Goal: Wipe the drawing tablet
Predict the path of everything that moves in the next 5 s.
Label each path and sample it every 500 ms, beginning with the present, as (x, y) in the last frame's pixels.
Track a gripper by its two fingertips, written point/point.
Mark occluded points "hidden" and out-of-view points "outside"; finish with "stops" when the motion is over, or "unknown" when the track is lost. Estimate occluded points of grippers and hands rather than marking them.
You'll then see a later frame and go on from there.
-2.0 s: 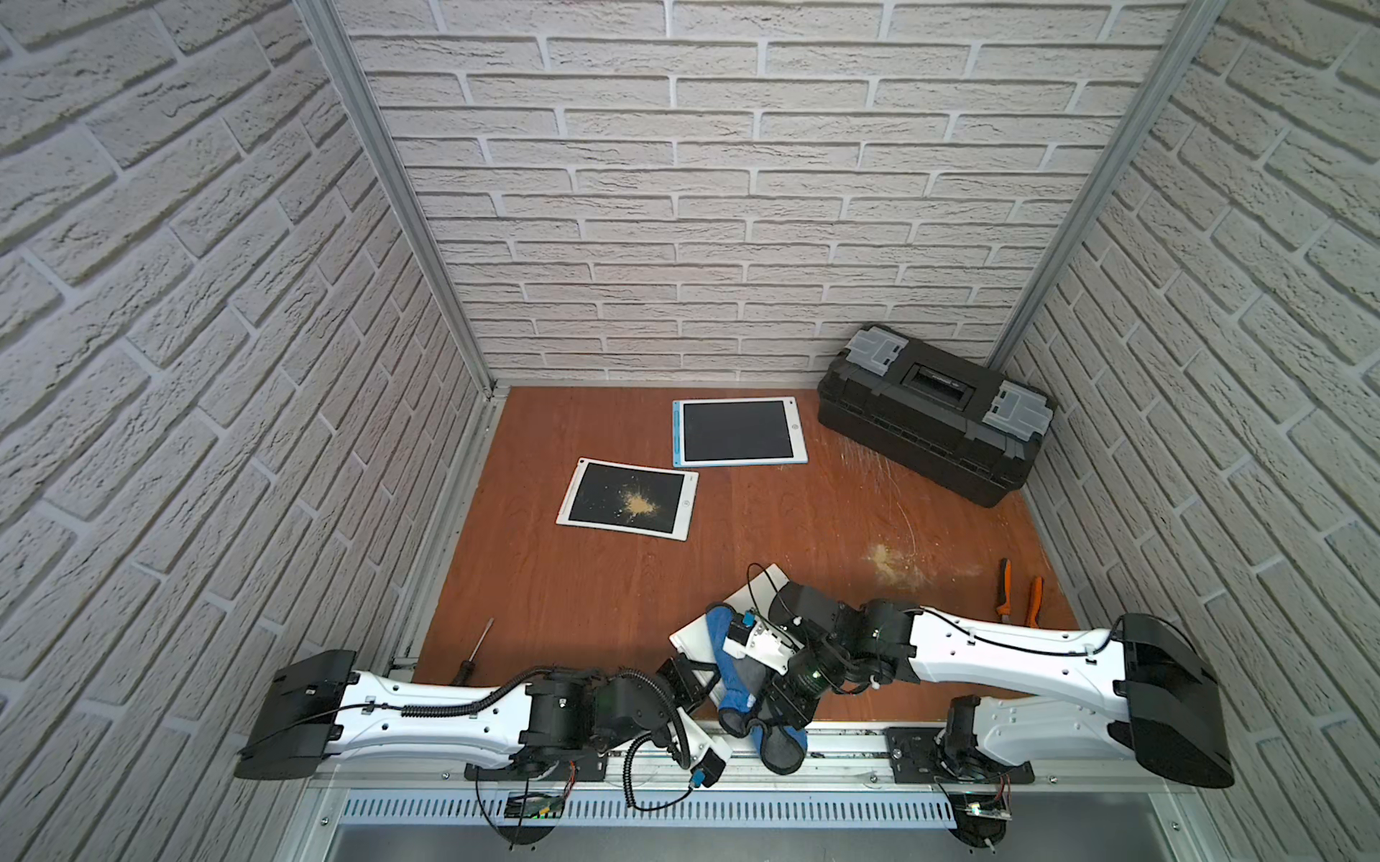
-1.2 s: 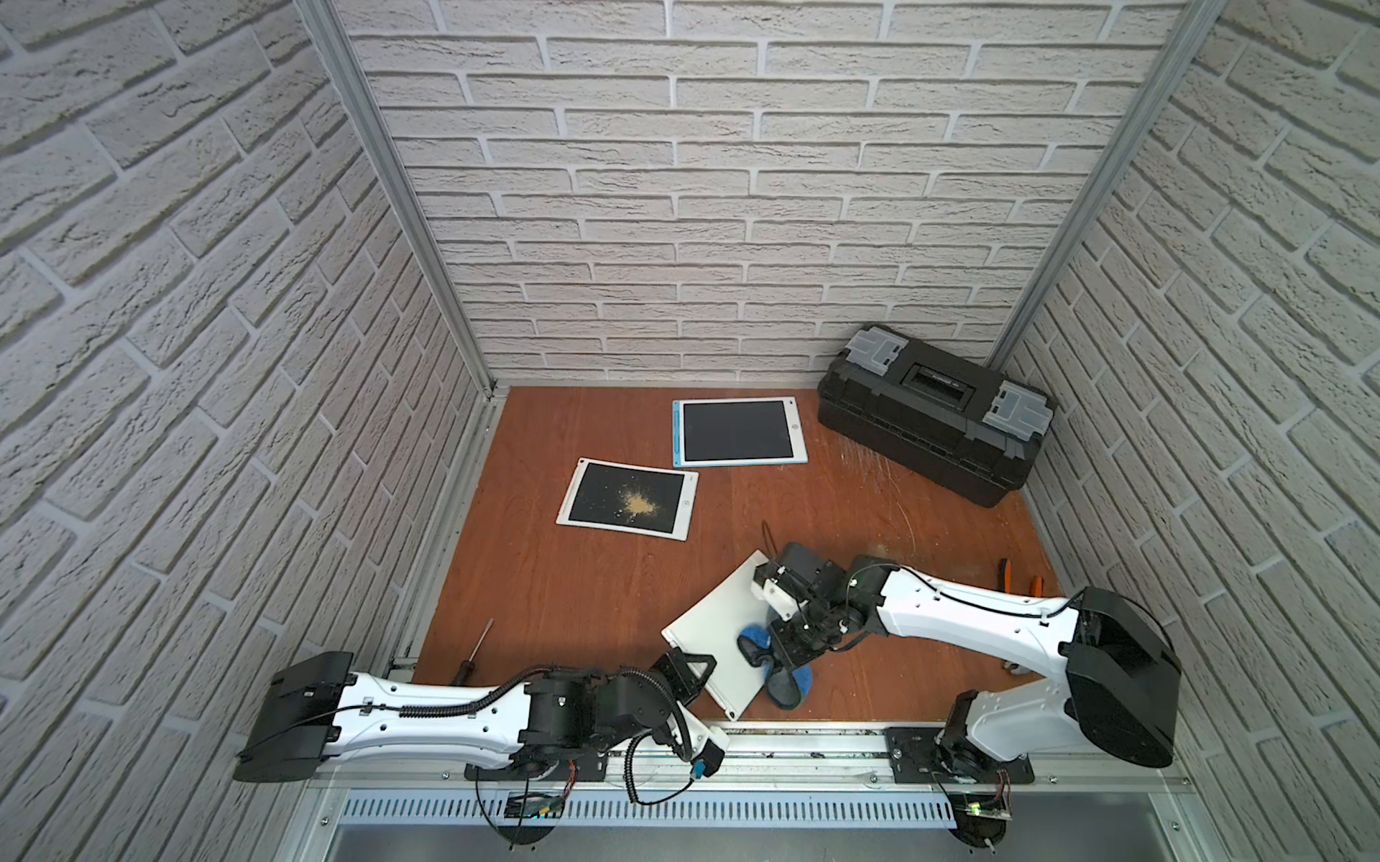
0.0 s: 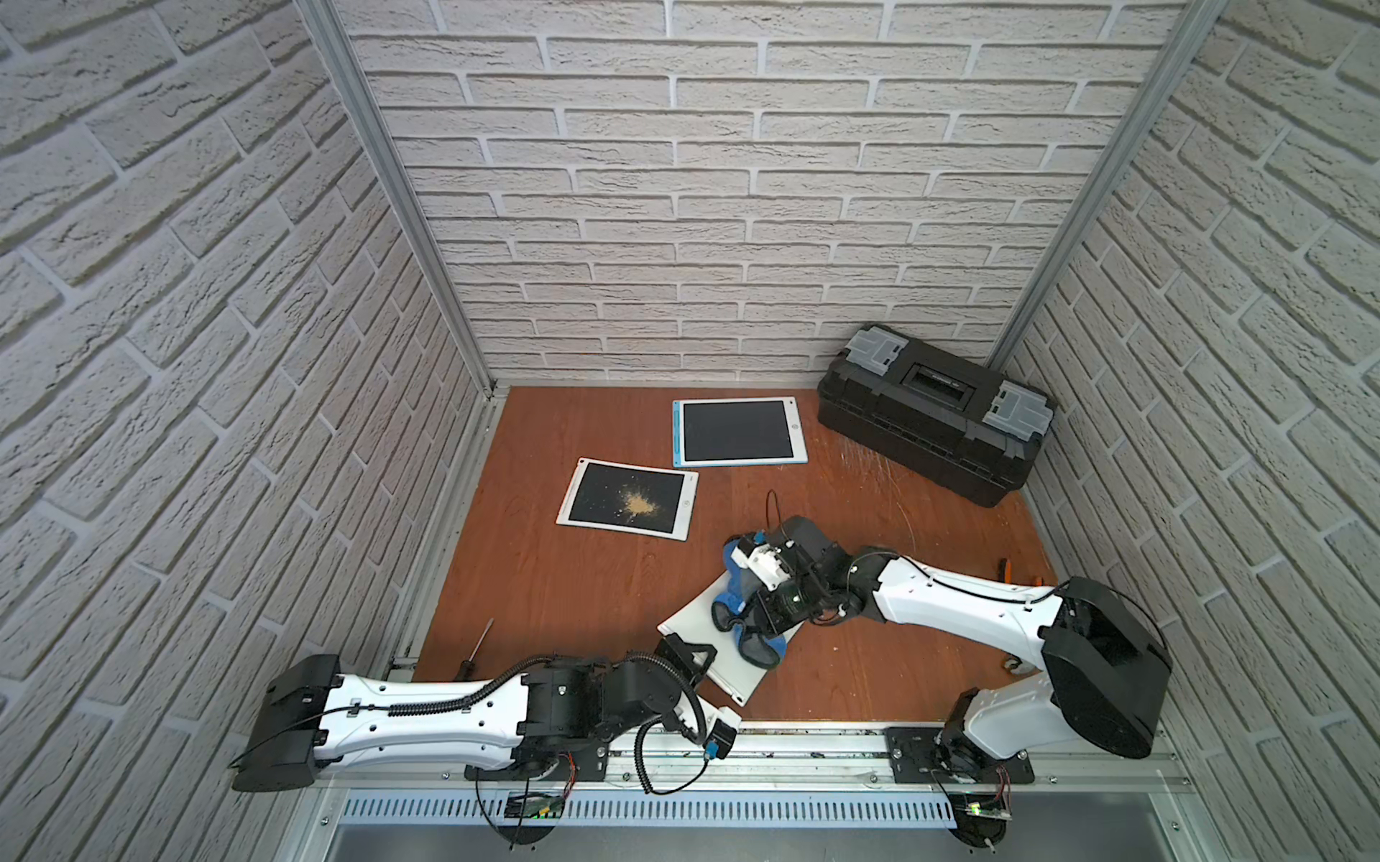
white drawing tablet: (729, 636) (732, 624) (733, 549) (670, 428) (631, 394) (605, 413) (599, 422) (602, 426) stops
blue and grey cloth: (748, 603) (795, 593) (835, 541) (855, 500) (851, 515) (845, 520) (840, 523) (836, 525) (833, 526) (830, 527) (809, 530)
robot's left gripper: (715, 647)/(713, 651) (714, 649)/(712, 652) (711, 566)/(712, 571) (625, 433)/(629, 435) (610, 385)/(612, 384) (553, 409)/(554, 407) (561, 419)/(562, 417) (561, 425)/(565, 419) (532, 442)/(556, 424) (498, 435)/(540, 415) (538, 455)/(579, 432)
robot's right gripper: (738, 628)/(741, 626) (785, 591)/(790, 591) (828, 512)/(833, 512) (848, 508)/(853, 508) (843, 525)/(849, 525) (836, 527)/(841, 527) (831, 529)/(836, 529) (829, 532)/(834, 532) (825, 536)/(830, 536) stops

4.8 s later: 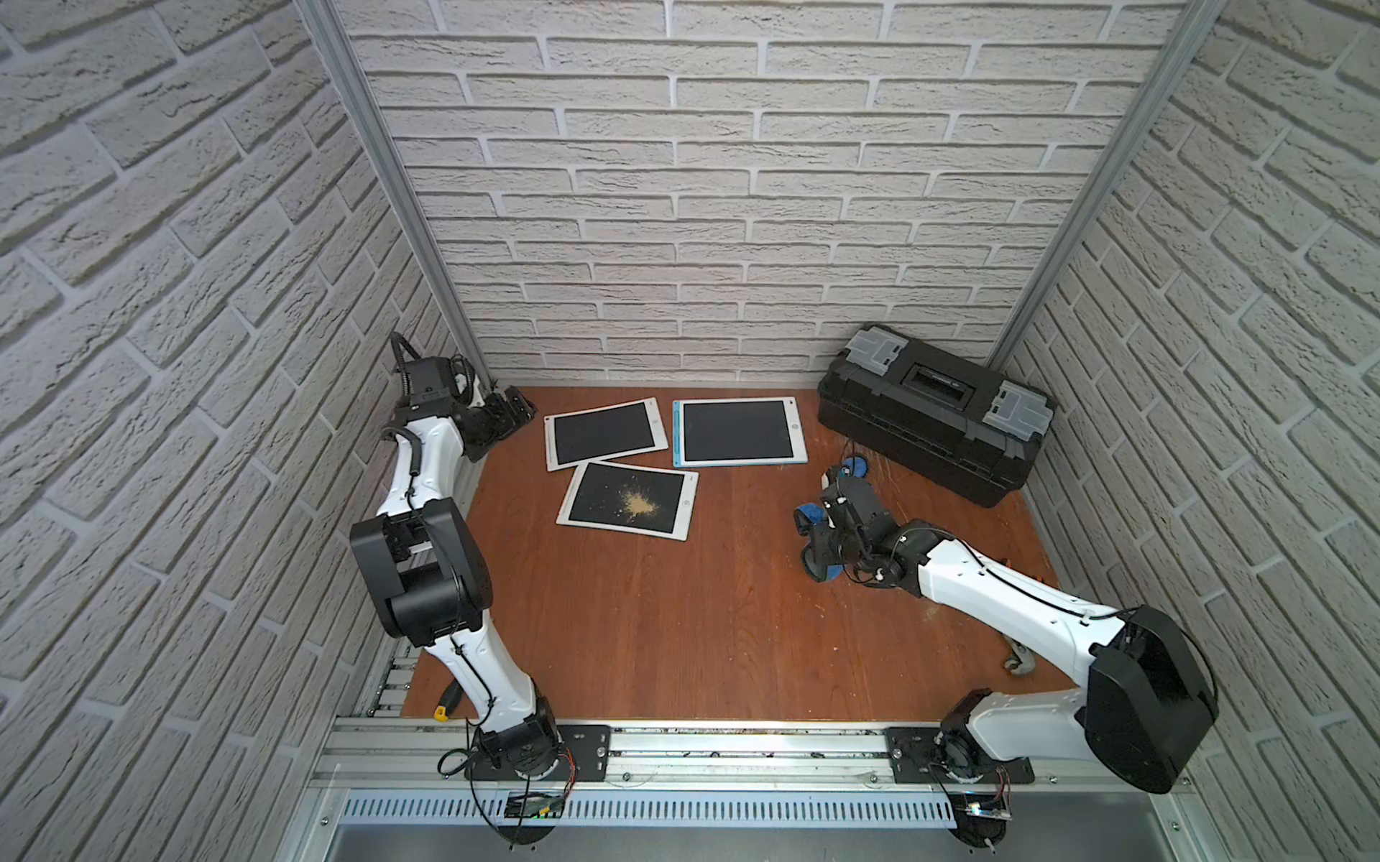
white drawing tablet: (627, 498) (627, 498) (627, 498) (637, 498) (650, 500) (698, 537) (745, 578) (748, 580) (766, 581) (781, 582) (783, 582)
blue and grey cloth: (828, 528) (782, 532) (735, 537) (723, 530) (716, 526) (764, 562) (816, 596) (849, 578) (848, 579) (815, 581) (763, 576)
robot's left gripper: (501, 436)/(538, 407) (546, 459)/(587, 442) (553, 491)/(590, 478) (555, 495)/(592, 481) (593, 495)/(632, 492) (632, 534)/(674, 537) (674, 586)/(718, 591) (664, 579)/(709, 586) (712, 570)/(755, 576) (692, 577)/(721, 586) (692, 585)/(722, 596)
robot's right gripper: (820, 534)/(825, 533) (801, 538)/(806, 537) (733, 531)/(738, 530) (710, 526)/(714, 525) (715, 525)/(719, 525) (758, 567)/(762, 567) (816, 589)/(821, 588) (847, 565)/(852, 564) (855, 570)/(861, 569) (810, 594)/(814, 593) (749, 583)/(753, 581)

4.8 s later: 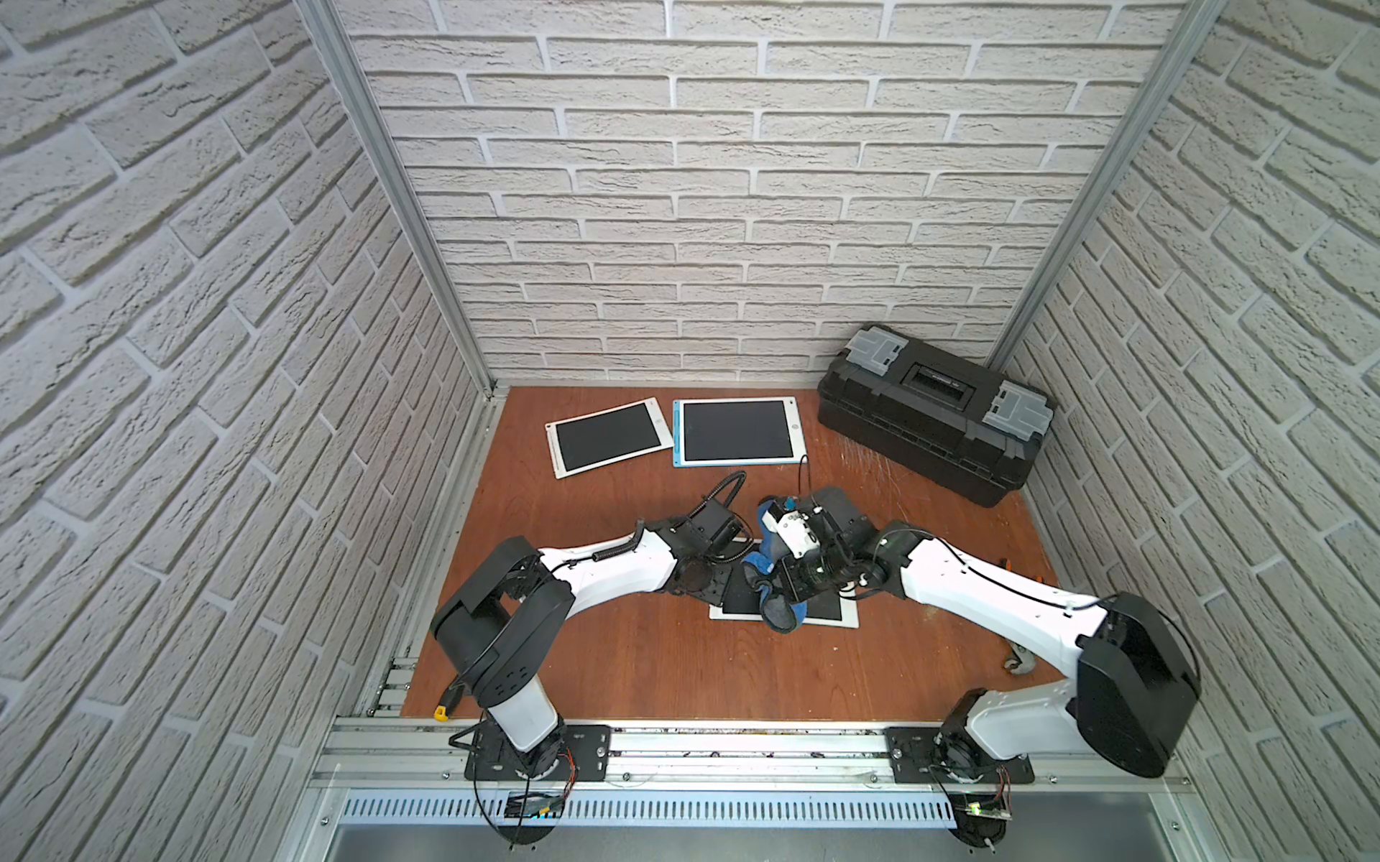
blue and grey cloth: (774, 575) (746, 578) (740, 587) (741, 592) (753, 588) (772, 589) (785, 590) (838, 585) (897, 575) (896, 540) (856, 514)
robot's right gripper: (768, 585)/(771, 584) (731, 577)/(735, 575) (722, 588)/(726, 586) (728, 586)/(732, 584) (751, 579)/(755, 578) (763, 576)/(768, 575) (772, 580)/(776, 578) (815, 581)/(820, 580) (905, 569)/(910, 569) (908, 545)/(914, 544) (845, 497)/(849, 496)

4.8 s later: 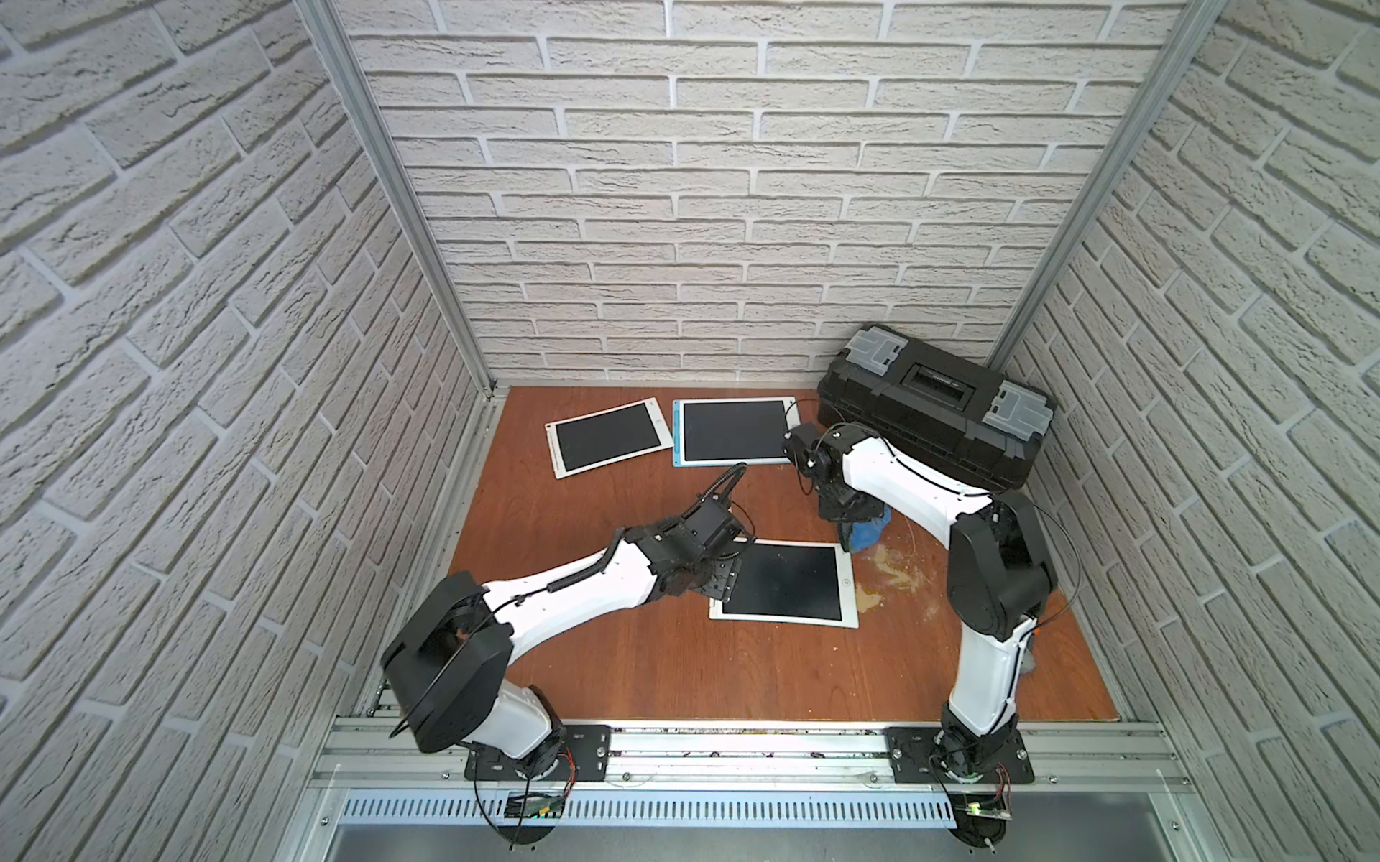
blue and grey cloth: (862, 519) (844, 504) (830, 496) (829, 504) (824, 505) (827, 501) (830, 487) (832, 472) (834, 457) stops
robot's left gripper: (693, 563)/(731, 576) (686, 551)/(726, 565) (676, 547)/(714, 559) (674, 560)/(713, 572) (677, 571)/(717, 585) (667, 572)/(708, 585) (666, 574)/(706, 588) (658, 574)/(699, 588) stops
robot's right gripper: (864, 513)/(869, 513) (837, 503)/(846, 503) (820, 483)/(847, 485) (819, 478)/(856, 483) (820, 521)/(853, 531) (834, 515)/(839, 516) (873, 456)/(875, 456) (849, 471)/(851, 470) (846, 455)/(859, 455) (832, 465)/(860, 465) (832, 436)/(881, 441)

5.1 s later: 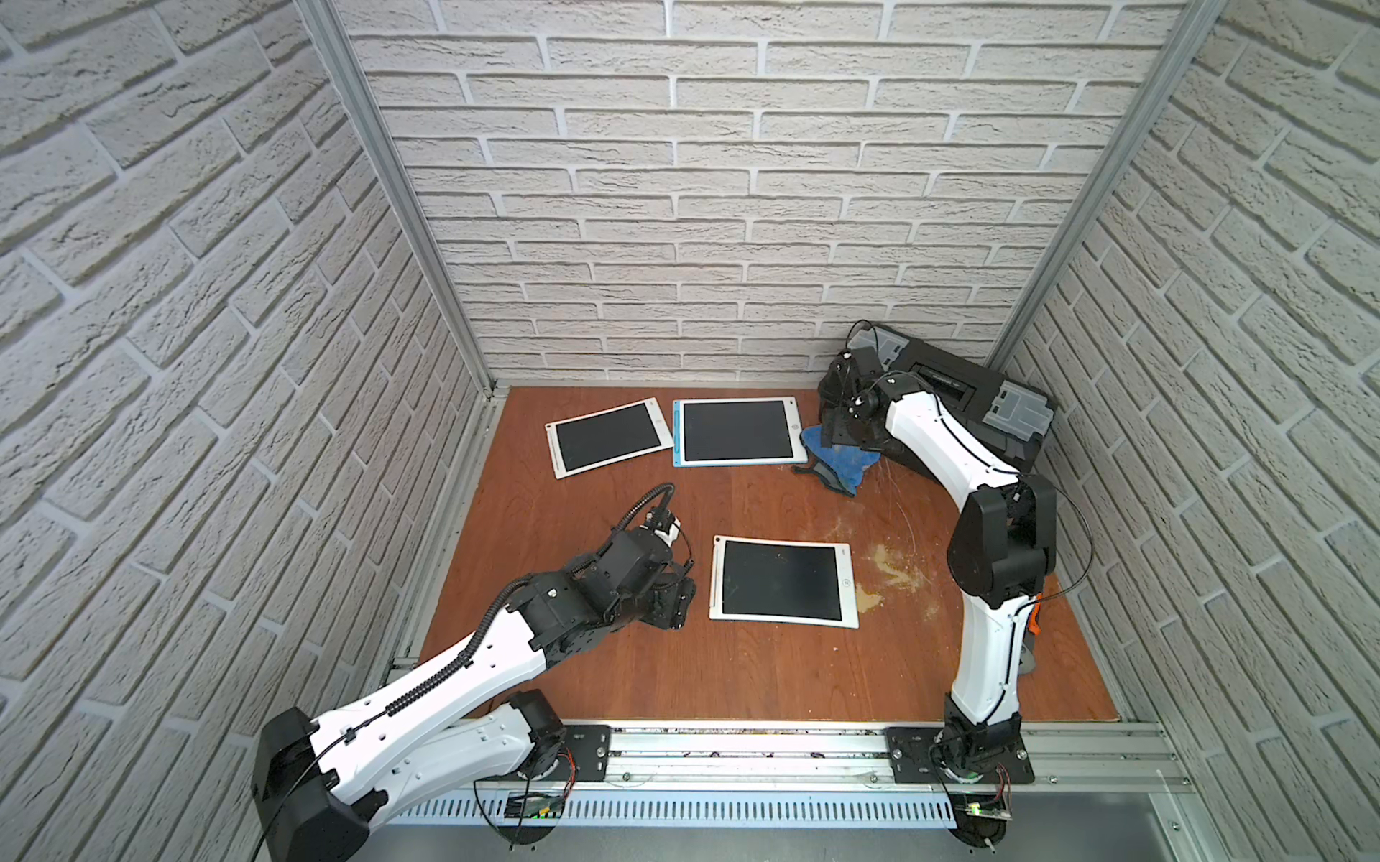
blue and grey cloth: (837, 459) (834, 459) (833, 459) (834, 459) (852, 471) (869, 483) (826, 502) (776, 562) (758, 579) (776, 552) (854, 539)
robot's left gripper: (653, 577)/(694, 590) (652, 580)/(693, 594) (648, 577)/(690, 592) (653, 577)/(693, 591) (651, 577)/(692, 591) (653, 585)/(695, 598) (672, 588)/(713, 602) (682, 586)/(722, 599) stops
robot's right gripper: (833, 438)/(882, 444) (823, 461)/(868, 478) (821, 442)/(860, 465) (828, 443)/(862, 466) (831, 445)/(857, 463) (879, 478)/(882, 479) (845, 482)/(849, 482) (786, 556)/(790, 555) (746, 586)/(749, 585) (790, 561)/(793, 561) (866, 530)/(870, 530)

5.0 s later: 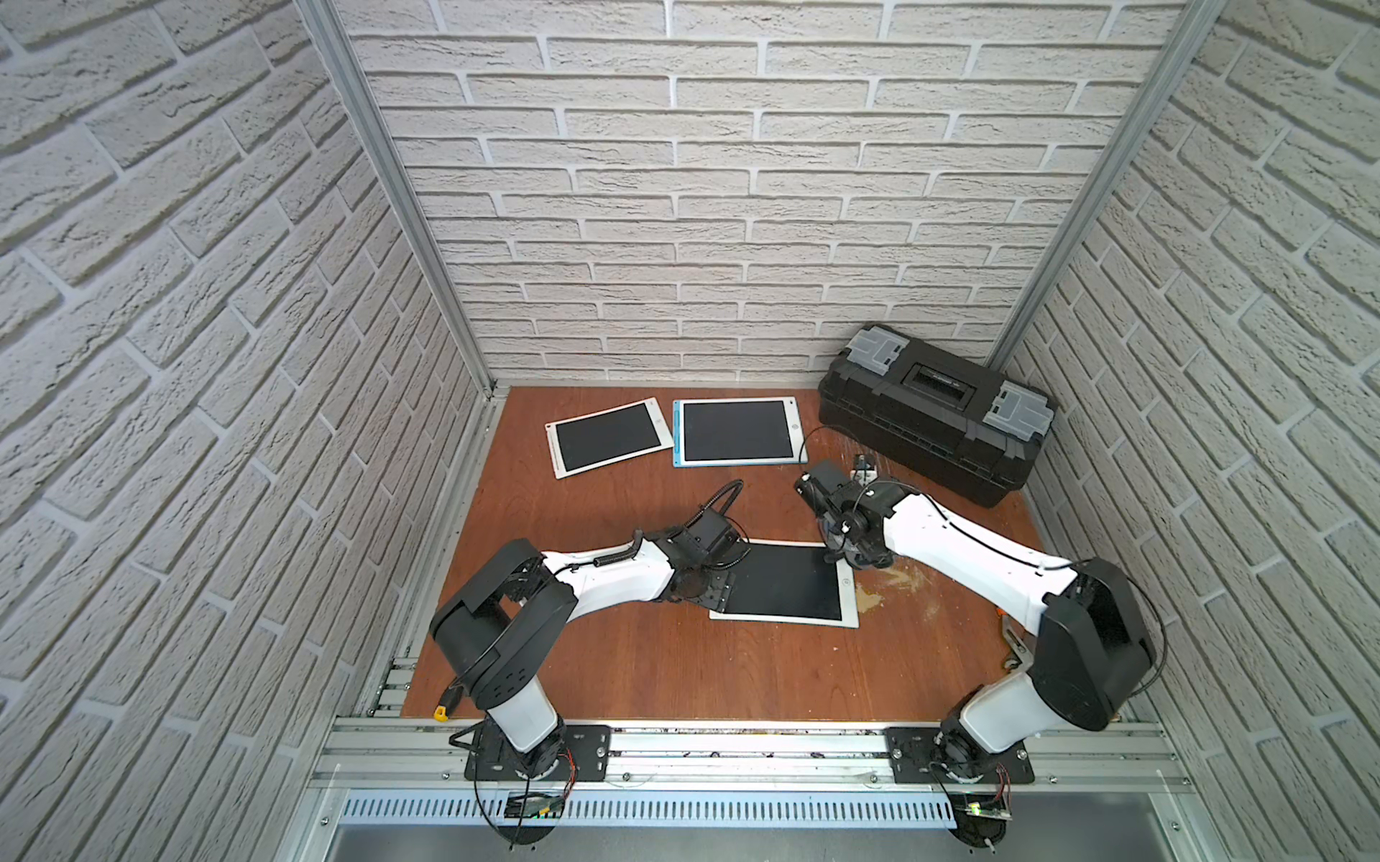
white drawing tablet: (783, 582) (783, 582) (784, 580) (785, 580) (785, 580) (785, 580) (785, 580) (785, 580) (779, 577) (763, 571) (753, 569)
blue and grey cloth: (854, 539) (765, 567) (789, 559) (861, 541) (865, 509) (852, 492) (851, 482) stops
robot's left gripper: (686, 581)/(723, 594) (686, 581)/(723, 594) (686, 581)/(723, 593) (686, 581)/(723, 593) (675, 588)/(713, 600) (674, 570)/(714, 580) (676, 577)/(716, 584) (668, 579)/(701, 573) (686, 585)/(715, 574) (694, 578)/(716, 565) (692, 584)/(706, 574)
robot's right gripper: (866, 530)/(870, 530) (775, 565)/(779, 565) (765, 579)/(769, 579) (890, 535)/(894, 536) (871, 492)/(874, 493) (837, 472)/(872, 482) (848, 471)/(888, 482) (827, 561)/(856, 571) (820, 560)/(846, 571) (805, 545)/(826, 557) (795, 542)/(815, 555)

